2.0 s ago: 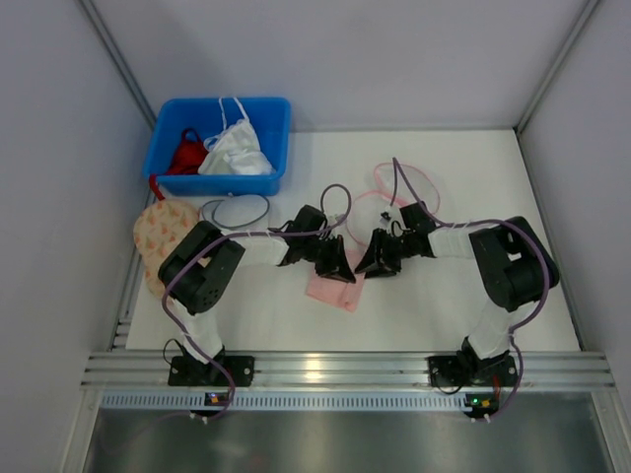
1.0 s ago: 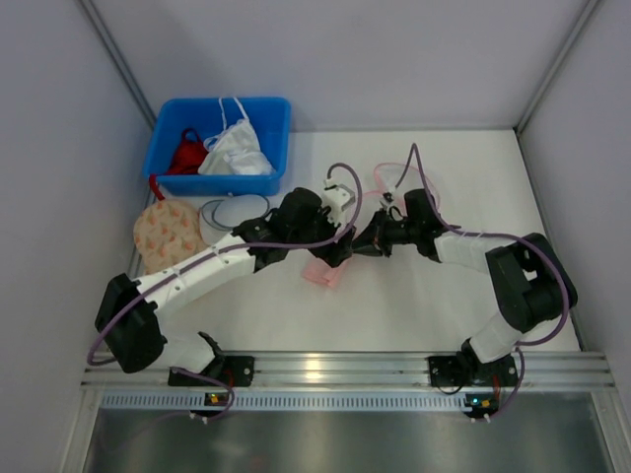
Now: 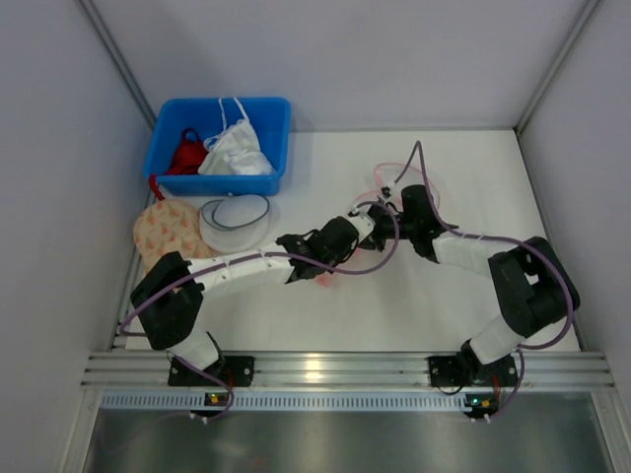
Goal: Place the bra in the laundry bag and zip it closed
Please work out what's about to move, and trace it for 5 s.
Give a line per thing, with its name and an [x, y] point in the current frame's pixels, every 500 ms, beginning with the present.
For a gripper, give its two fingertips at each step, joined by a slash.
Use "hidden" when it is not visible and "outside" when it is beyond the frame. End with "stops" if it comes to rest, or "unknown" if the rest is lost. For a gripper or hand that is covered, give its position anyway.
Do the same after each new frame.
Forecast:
pink bra: [338, 263] [330, 240] [322, 228] [319, 225] [339, 224] [375, 233] [384, 240] [382, 221] [381, 215] [377, 223] [372, 227]
pink-trimmed mesh laundry bag: [392, 204] [392, 204] [392, 204] [389, 211] [378, 225] [366, 239] [366, 245] [368, 225] [376, 210] [373, 215] [364, 219]
robot's left gripper: [329, 250]/[330, 251] [316, 236]/[317, 236] [311, 225]/[313, 225] [308, 228]/[309, 228] [324, 230]/[325, 229] [373, 233]/[374, 233] [382, 241]/[383, 240] [366, 223]/[367, 222] [380, 216]/[381, 215] [362, 225]/[375, 223] [330, 210]/[349, 208]
robot's right gripper: [338, 240]/[338, 240] [388, 151]/[405, 154] [410, 166]/[429, 159] [416, 175]/[416, 175] [409, 202]/[409, 202] [409, 221]/[409, 221] [405, 220]/[405, 220] [397, 235]/[397, 235] [378, 237]/[378, 237] [390, 234]/[390, 234] [396, 241]/[396, 241]

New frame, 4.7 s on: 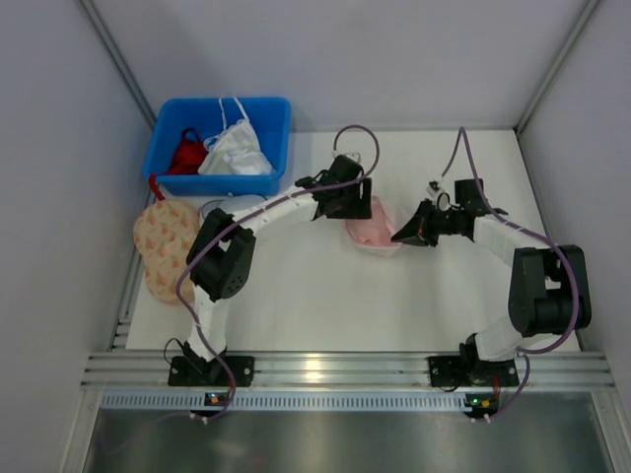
pink bra: [372, 225] [373, 230] [374, 230] [376, 232] [377, 232] [378, 233] [378, 232] [374, 232] [374, 250] stops
pink-trimmed mesh laundry bag: [367, 218] [362, 220] [362, 221] [364, 223] [366, 223] [367, 223] [370, 224] [369, 229] [364, 247] [361, 246] [358, 245]
robot's left gripper: [347, 215]/[369, 215] [312, 225]/[324, 222] [316, 218]/[331, 209] [330, 224]/[339, 218] [344, 227]/[351, 222] [347, 230]/[353, 225] [354, 226]/[354, 226] [340, 204]/[340, 204] [331, 248]/[337, 249] [295, 228]/[310, 230] [292, 228]/[301, 228]
robot's right gripper: [393, 239]/[393, 239] [396, 241]/[396, 241] [402, 241]/[402, 241] [403, 243]/[403, 243] [403, 243]/[403, 243] [404, 243]/[404, 243] [404, 246]/[404, 246] [411, 237]/[411, 237] [411, 246]/[411, 246] [407, 245]/[418, 252] [410, 242]/[427, 251]

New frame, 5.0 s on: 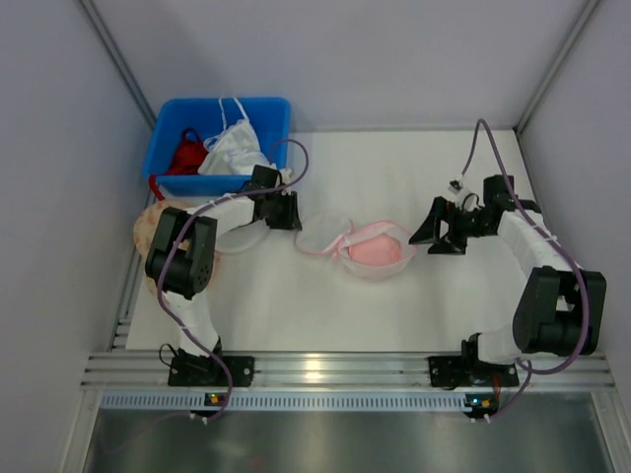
pink-trimmed mesh laundry bag: [358, 245] [358, 244] [359, 231] [362, 243] [363, 246] [363, 246] [362, 248] [381, 239] [380, 240] [378, 240] [374, 238]
robot's left gripper: [294, 228]/[301, 228] [301, 223]/[301, 223] [324, 178]/[324, 178] [361, 236]/[364, 253] [333, 223]/[346, 239] [299, 256]/[308, 258] [323, 263]/[332, 262] [318, 218]/[335, 213] [316, 219]/[334, 218] [318, 226]/[333, 228] [362, 206]/[381, 222]
robot's right gripper: [411, 241]/[428, 250] [425, 230]/[442, 239] [431, 231]/[448, 239] [440, 234]/[458, 241] [437, 229]/[449, 233] [404, 236]/[406, 236] [390, 265]/[392, 265] [396, 254]/[406, 251] [409, 251]/[429, 250] [402, 248]/[409, 251] [401, 247]/[407, 249]

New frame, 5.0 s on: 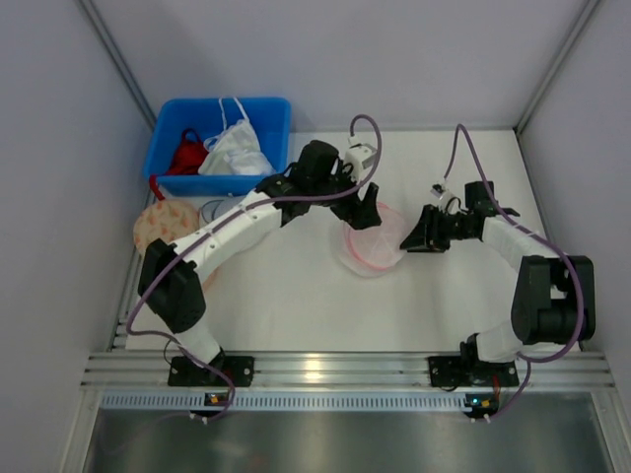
pink bra: [374, 241] [374, 241] [373, 242] [373, 245] [373, 246] [371, 247] [366, 249] stops
robot's left gripper: [361, 205]/[379, 221] [348, 220]/[372, 236] [349, 221]/[374, 230] [356, 236]/[375, 239] [363, 228]/[374, 223] [372, 226]/[372, 225] [360, 216]/[360, 216] [358, 221]/[358, 221] [358, 225]/[358, 225] [334, 195]/[342, 191] [355, 229]/[353, 253]
robot's right gripper: [401, 247]/[407, 249] [400, 246]/[409, 250] [401, 249]/[409, 252] [400, 249]/[407, 252] [400, 238]/[407, 239] [393, 237]/[405, 238] [394, 237]/[409, 242] [388, 225]/[396, 232] [389, 239]/[390, 239] stops

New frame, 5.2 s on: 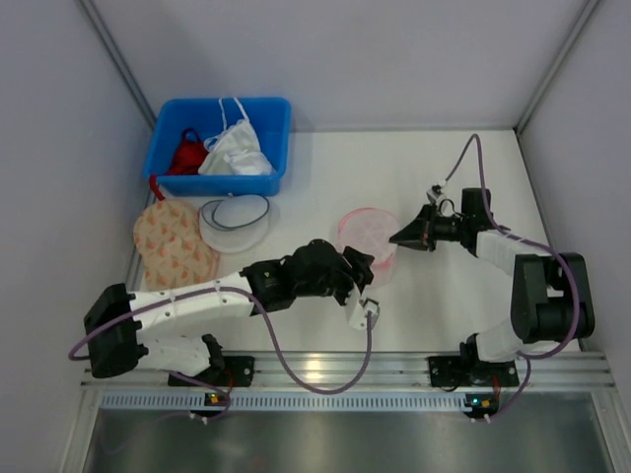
robot's left gripper: [374, 259]/[366, 276] [393, 277]/[384, 285] [398, 263]/[392, 269] [386, 266]/[378, 273] [387, 265]/[380, 272] [394, 259]/[388, 265] [389, 259]/[383, 264] [385, 261]/[378, 266] [384, 260]/[383, 261] [379, 264]/[377, 265] [366, 279]/[366, 279]

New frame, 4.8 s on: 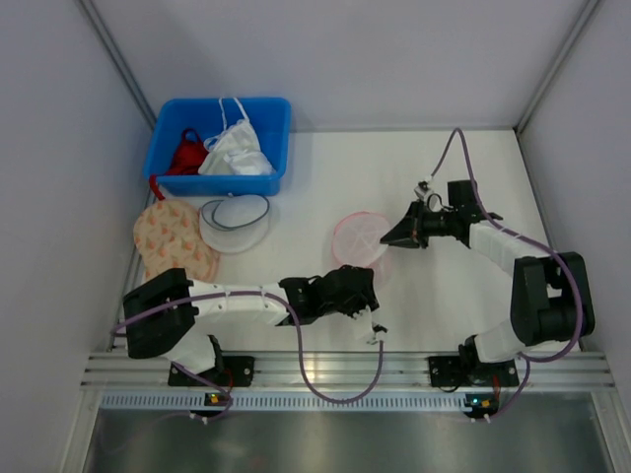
robot's left gripper: [372, 272]/[370, 274] [366, 277]/[366, 277] [368, 277]/[368, 277] [374, 279]/[374, 279] [384, 270]/[384, 270] [379, 273]/[379, 273] [373, 282]/[373, 282] [378, 281]/[378, 281] [389, 263]/[389, 263] [381, 274]/[381, 274] [375, 286]/[375, 286]
robot's right gripper: [382, 240]/[382, 241] [382, 234]/[382, 234] [381, 229]/[381, 229] [393, 214]/[403, 221] [373, 249]/[380, 251] [377, 245]/[377, 245] [377, 227]/[377, 227] [388, 229]/[400, 232] [381, 252]/[385, 253] [383, 243]/[383, 243] [380, 229]/[384, 231]

